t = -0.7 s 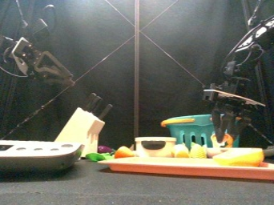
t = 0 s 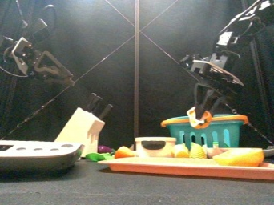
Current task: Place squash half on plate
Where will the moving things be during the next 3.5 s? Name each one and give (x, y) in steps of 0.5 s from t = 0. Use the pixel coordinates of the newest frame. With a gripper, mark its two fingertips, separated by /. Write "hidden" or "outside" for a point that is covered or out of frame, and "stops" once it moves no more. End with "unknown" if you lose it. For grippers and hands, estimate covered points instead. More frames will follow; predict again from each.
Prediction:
orange squash half: (199, 118) (194, 124) (189, 130) (183, 136) (185, 141) (186, 146) (197, 149) (199, 157)
right gripper: (198, 119)/(205, 118) (194, 128)/(200, 125) (191, 136)/(194, 132) (187, 144)/(189, 140) (188, 150)/(190, 145) (188, 156)/(191, 150) (185, 163)/(191, 154) (170, 158)/(178, 150)

